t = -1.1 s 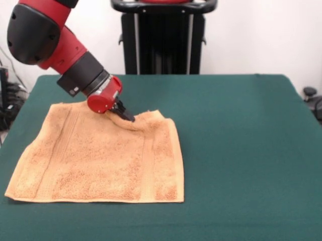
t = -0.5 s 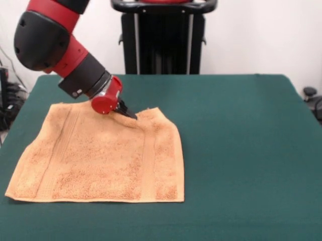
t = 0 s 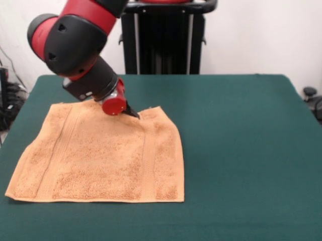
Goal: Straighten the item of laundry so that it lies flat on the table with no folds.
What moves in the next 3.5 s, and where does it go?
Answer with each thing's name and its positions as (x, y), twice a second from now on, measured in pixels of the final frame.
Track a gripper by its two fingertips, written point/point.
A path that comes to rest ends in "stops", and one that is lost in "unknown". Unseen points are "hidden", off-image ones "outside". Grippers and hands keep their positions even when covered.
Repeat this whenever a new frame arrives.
orange towel: (104, 153) (104, 153) (104, 152) (105, 151) (106, 150) (111, 144) (114, 140) (115, 139)
gripper: (139, 118)/(139, 118) (139, 118)/(139, 118) (141, 115)/(141, 115) (142, 114)/(142, 114) (145, 110)/(145, 110) (150, 102)/(150, 102) (151, 98)/(151, 98) (152, 97)/(152, 97)

